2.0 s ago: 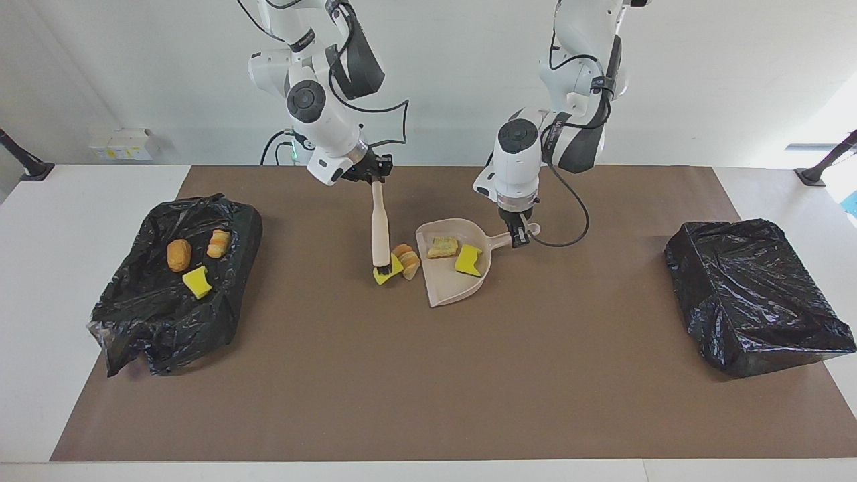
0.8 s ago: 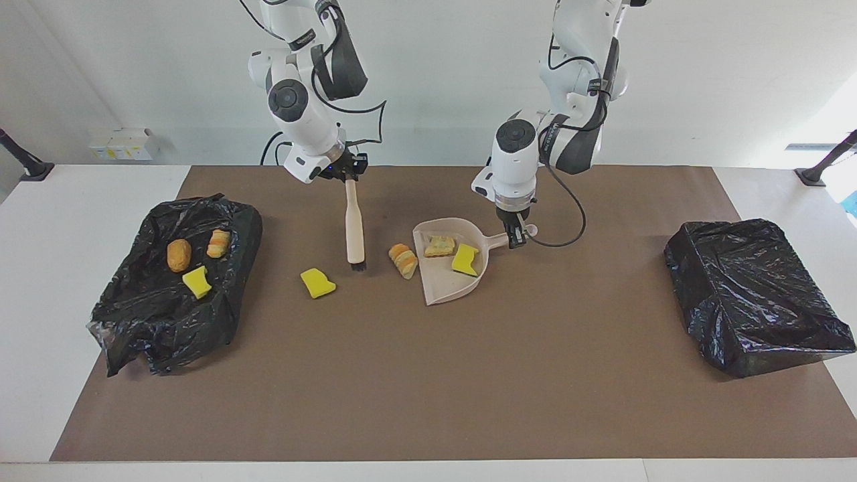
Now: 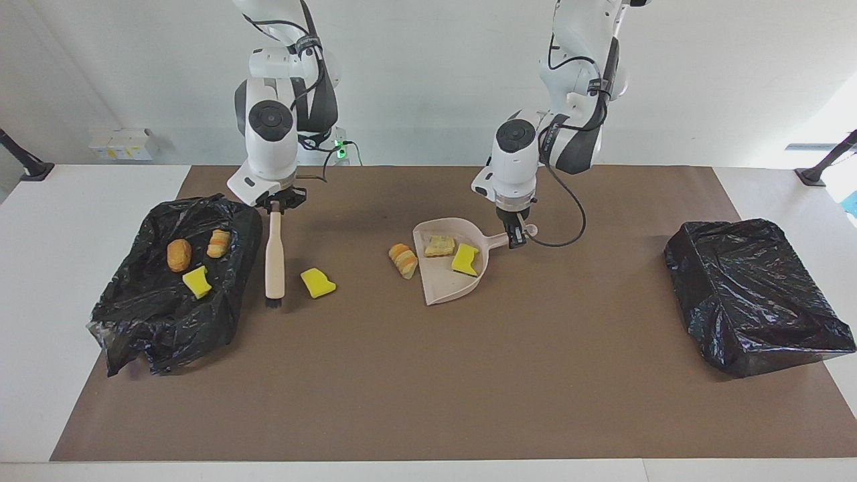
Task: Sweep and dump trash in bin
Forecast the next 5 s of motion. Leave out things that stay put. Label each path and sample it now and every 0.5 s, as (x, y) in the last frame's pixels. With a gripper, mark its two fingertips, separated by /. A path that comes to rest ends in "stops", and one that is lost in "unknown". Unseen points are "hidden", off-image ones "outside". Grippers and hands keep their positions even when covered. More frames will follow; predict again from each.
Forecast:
beige hand brush: (274, 254) (318, 256) (361, 245) (404, 233) (399, 231) (381, 232) (375, 234) (393, 236) (405, 237) (391, 231) (389, 226)
beige dustpan: (455, 258) (455, 258) (455, 258) (455, 258) (455, 257) (454, 255) (454, 254) (452, 254) (452, 253) (456, 256) (477, 261)
yellow sponge piece: (317, 283) (341, 280) (383, 272) (427, 263) (428, 262) (418, 264) (414, 265) (424, 264) (430, 265) (430, 269) (450, 274)
notched yellow sponge piece: (465, 260) (465, 260) (466, 260) (468, 260) (469, 259) (469, 258) (468, 257) (465, 256) (464, 257) (469, 261) (490, 268)
striped bread roll: (403, 260) (403, 260) (419, 257) (437, 254) (439, 252) (438, 251) (436, 250) (436, 250) (436, 251) (440, 255) (459, 258)
pale bread chunk: (439, 245) (439, 245) (448, 244) (457, 244) (459, 242) (459, 241) (459, 240) (458, 240) (457, 240) (461, 243) (481, 248)
robot's left gripper: (509, 239)/(512, 248) (509, 239)/(512, 248) (508, 238)/(512, 248) (507, 239)/(511, 248) (505, 240)/(508, 250) (506, 241)/(510, 251) (510, 236)/(514, 246) (502, 234)/(505, 244) (505, 239)/(508, 249) (511, 243)/(515, 253) (529, 251)/(533, 261)
robot's right gripper: (271, 212)/(282, 212) (307, 215)/(317, 214) (372, 196)/(381, 194) (398, 191)/(406, 187) (376, 184)/(385, 181) (357, 179)/(367, 177) (354, 199)/(363, 197) (379, 203)/(388, 200) (387, 199)/(396, 196) (370, 187)/(380, 185) (371, 181)/(382, 180)

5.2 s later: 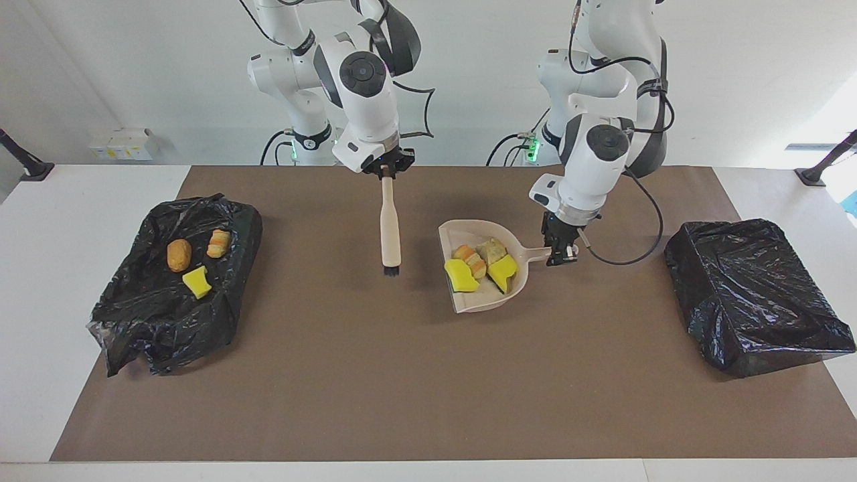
beige hand brush: (390, 225) (419, 227) (437, 230) stops
beige dustpan: (489, 264) (562, 251) (642, 241) (717, 234) (773, 251) (804, 263) (823, 261) (834, 243) (809, 249) (714, 262) (609, 282)
yellow sponge piece: (461, 276) (534, 262) (615, 249) (689, 242) (737, 263) (748, 282) (755, 301) (764, 300) (757, 297) stops
notched yellow sponge piece: (502, 272) (576, 263) (656, 254) (733, 246) (791, 259) (826, 269) (817, 270) (788, 277) (775, 262) stops
striped bread roll: (470, 260) (542, 246) (622, 235) (696, 227) (746, 246) (773, 264) (775, 290) (759, 321) (755, 331) stops
pale bread chunk: (491, 250) (562, 238) (641, 228) (716, 220) (773, 235) (800, 246) (766, 261) (754, 269) (754, 268) hidden (754, 268)
robot's left gripper: (546, 255)/(550, 265) (612, 246)/(618, 257) (704, 239)/(711, 250) (778, 223)/(787, 235) (849, 233)/outside outside outside outside outside (783, 203)/(796, 213) (645, 215)/(659, 221)
robot's right gripper: (382, 177)/(392, 177) (413, 182)/(423, 182) (437, 192)/(447, 192) (436, 193)/(445, 193) (431, 194)/(446, 193) (408, 201)/(443, 201) (299, 196)/(341, 196) (234, 188)/(278, 193) (222, 183)/(268, 189) (197, 170)/(244, 176) (178, 166)/(225, 171)

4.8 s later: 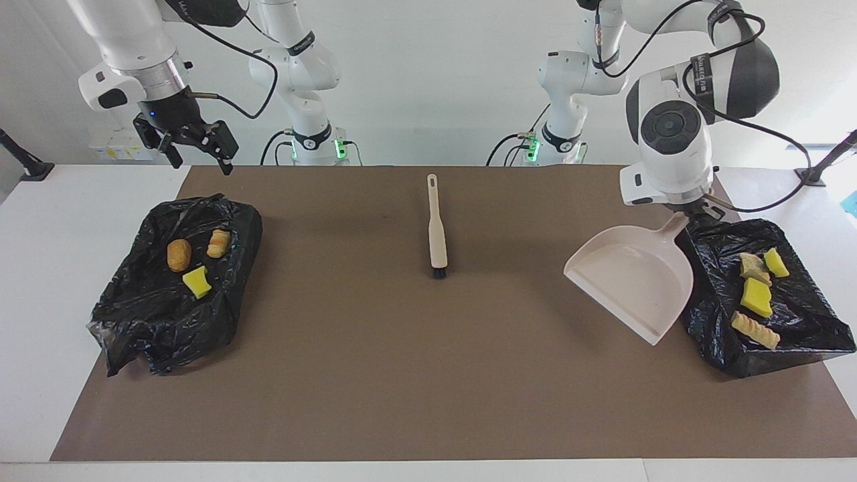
beige dustpan: (635, 276) (561, 292) (504, 318) (475, 344) (452, 356) (444, 360) stops
robot's left gripper: (684, 213)/(698, 220) (571, 219)/(584, 223) (499, 248)/(512, 250) (466, 293)/(479, 293) (437, 291)/(449, 292) (455, 295)/(494, 294) (515, 293)/(556, 290) (589, 272)/(632, 271) (634, 229)/(677, 228) (654, 190)/(701, 197) (662, 182)/(709, 187)

